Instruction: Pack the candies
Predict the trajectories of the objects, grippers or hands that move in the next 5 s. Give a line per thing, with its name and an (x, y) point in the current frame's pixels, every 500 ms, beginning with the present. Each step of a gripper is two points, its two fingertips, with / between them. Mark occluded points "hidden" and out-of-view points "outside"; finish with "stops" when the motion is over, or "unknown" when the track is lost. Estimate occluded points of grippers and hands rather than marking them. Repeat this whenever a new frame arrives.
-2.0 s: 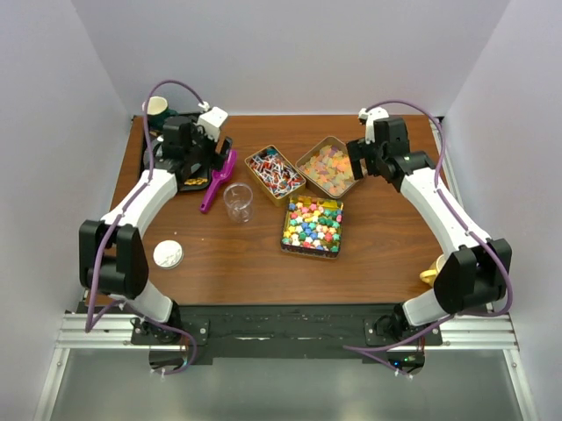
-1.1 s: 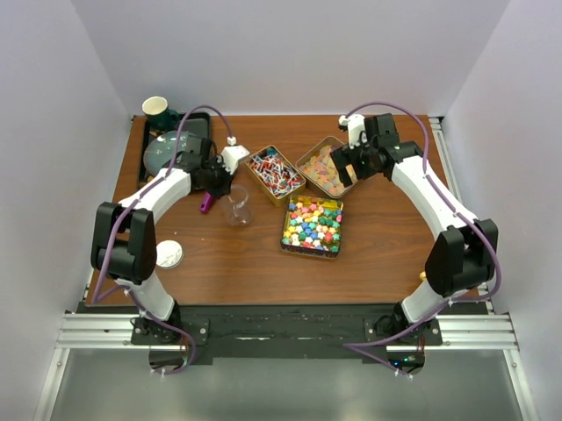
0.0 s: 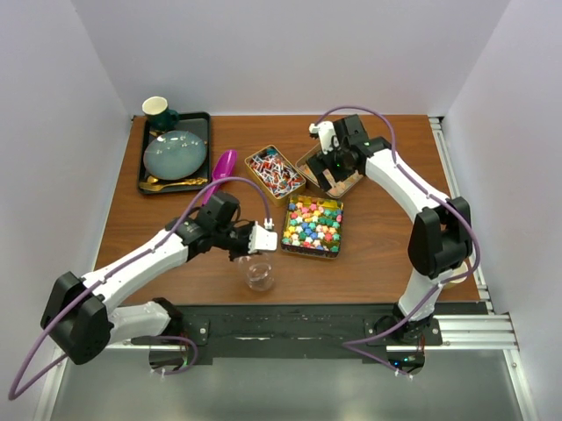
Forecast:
purple scoop: (220, 179) (220, 179) (220, 179) (220, 179) (224, 179) (235, 181) (234, 181) (229, 184) (221, 186) (217, 188) (221, 189)
robot's left gripper: (262, 251)/(262, 251) (266, 195)/(272, 217) (206, 174)/(216, 180) (197, 187)/(197, 187) (205, 201)/(205, 201) (222, 186)/(229, 192) (217, 156)/(228, 159) (217, 164)/(227, 167) (221, 170)/(222, 171) (219, 173)/(227, 174) (215, 176)/(225, 177)

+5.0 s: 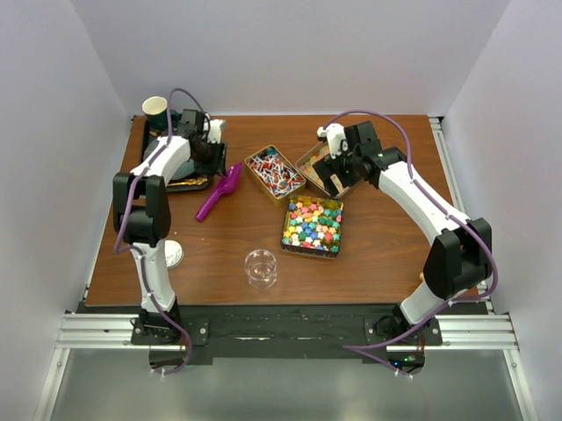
purple scoop: (221, 189) (227, 192) (227, 192) (231, 193) (220, 192) (217, 172) (220, 173) (221, 175) (221, 173) (225, 171) (271, 156)
robot's left gripper: (215, 174)/(226, 176) (216, 172)/(226, 174) (226, 178)/(232, 179) (227, 182)/(228, 182) (204, 187)/(204, 187) (204, 169)/(204, 169) (206, 173)/(206, 173) (208, 174)/(208, 174) (208, 174)/(208, 174) (210, 175)/(210, 174) (203, 163)/(216, 162)
robot's right gripper: (327, 189)/(350, 171) (326, 190)/(349, 172) (327, 192)/(349, 174) (326, 192)/(348, 175) (291, 182)/(310, 158) (235, 197)/(249, 170) (221, 200)/(232, 176) (224, 196)/(233, 178) (225, 196)/(232, 183) (233, 185)/(236, 180) (290, 158)/(293, 152)

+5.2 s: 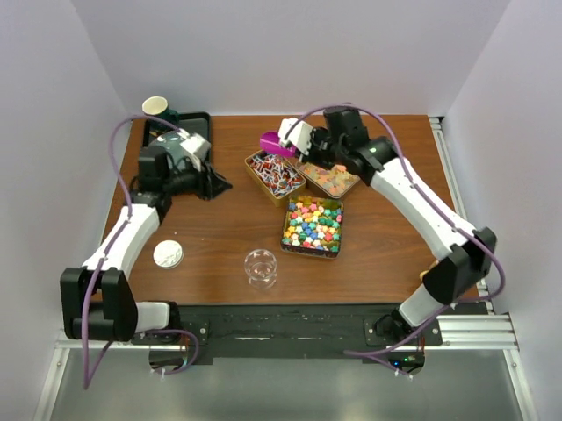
purple scoop: (291, 150) (307, 171) (324, 192) (337, 209) (332, 214) (325, 221) (319, 226) (316, 227) stops
robot's left gripper: (226, 179)/(232, 185) (259, 212)/(259, 212) (267, 232)/(267, 232) (273, 250)/(273, 250) (282, 254)/(282, 255) (288, 250)/(288, 250) (286, 245)/(286, 247) (267, 228)/(268, 232) (249, 224)/(250, 228) (245, 215)/(247, 220) (237, 210)/(245, 222)
robot's right gripper: (310, 156)/(312, 149) (345, 187)/(342, 181) (357, 187)/(353, 182) (356, 196)/(352, 191) (356, 216)/(352, 211) (336, 222)/(334, 217) (336, 234)/(336, 228) (328, 232)/(328, 226) (331, 232)/(331, 226) (335, 235)/(335, 229) (335, 238)/(336, 232)

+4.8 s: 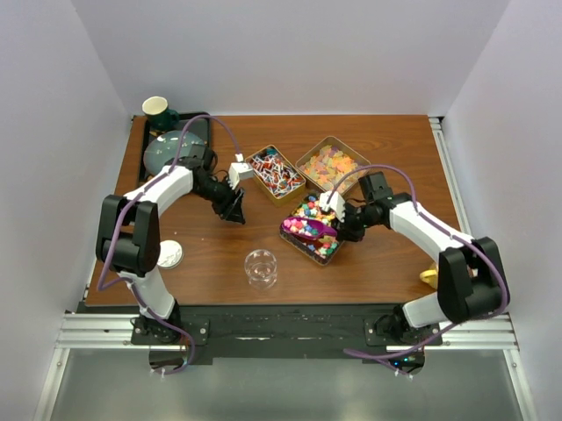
purple scoop: (315, 230) (316, 225) (314, 216) (303, 242) (303, 250) (299, 249) (291, 246) (290, 242) (287, 226) (280, 201) (307, 202)
robot's left gripper: (241, 214)/(245, 221) (224, 201)/(240, 216) (185, 176)/(210, 190) (168, 184)/(196, 195) (172, 190)/(199, 199) (176, 187)/(202, 196) (180, 186)/(205, 195) (188, 184)/(210, 193) (242, 195)/(242, 195) (254, 199)/(254, 199) (238, 177)/(250, 189)
robot's right gripper: (336, 237)/(336, 231) (336, 232)/(338, 225) (340, 226)/(341, 219) (331, 239)/(329, 232) (324, 242)/(321, 235) (317, 238)/(313, 232) (310, 232)/(306, 225) (311, 228)/(306, 221) (307, 215)/(306, 207) (289, 204)/(290, 197) (341, 221)/(344, 214)

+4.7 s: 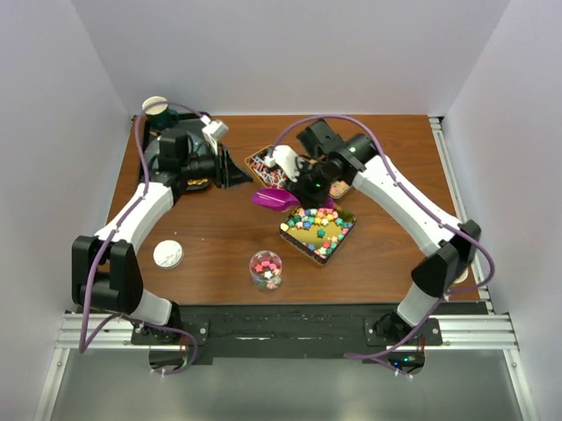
purple scoop: (290, 200) (324, 204) (349, 205) (355, 211) (355, 215) (348, 212) (339, 214) (326, 217) (324, 220) (316, 225) (307, 227)
tin of colorful star candies: (317, 229) (317, 229) (317, 229) (317, 229) (318, 229) (319, 229) (319, 229) (321, 228) (321, 227) (311, 228) (304, 229)
robot's left gripper: (249, 176)/(252, 178) (244, 207)/(255, 220) (266, 216)/(275, 232) (276, 227)/(284, 243) (281, 229)/(289, 245) (283, 228)/(290, 242) (285, 226)/(291, 240) (287, 226)/(293, 239) (287, 226)/(293, 239) (279, 226)/(285, 238) (266, 226)/(272, 238)
robot's right gripper: (305, 205)/(307, 199) (357, 219)/(360, 213) (359, 204)/(360, 197) (373, 214)/(374, 207) (367, 216)/(368, 209) (364, 211)/(363, 204) (361, 206)/(359, 200) (349, 208)/(346, 202) (337, 217)/(335, 211) (332, 229)/(331, 224) (323, 232)/(323, 226)

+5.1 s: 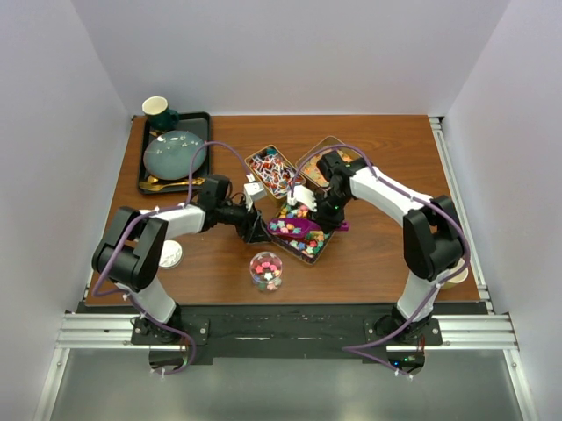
purple scoop: (305, 227) (309, 221) (311, 228) (306, 243) (293, 244) (287, 241) (286, 237) (289, 235) (292, 229) (284, 212) (315, 191)
robot's left gripper: (265, 226)/(271, 238) (256, 216)/(262, 230) (222, 194)/(236, 204) (216, 190)/(231, 200) (215, 184)/(230, 195) (215, 183)/(230, 194) (217, 184)/(232, 196) (222, 184)/(235, 197) (247, 201)/(253, 214) (261, 200)/(265, 209) (261, 188)/(268, 196)
robot's right gripper: (324, 232)/(324, 226) (329, 228)/(329, 222) (338, 228)/(336, 221) (332, 235)/(329, 228) (316, 229)/(312, 223) (314, 223)/(310, 216) (318, 217)/(314, 210) (323, 222)/(319, 215) (321, 222)/(319, 215) (299, 210)/(298, 202) (329, 195)/(331, 188)

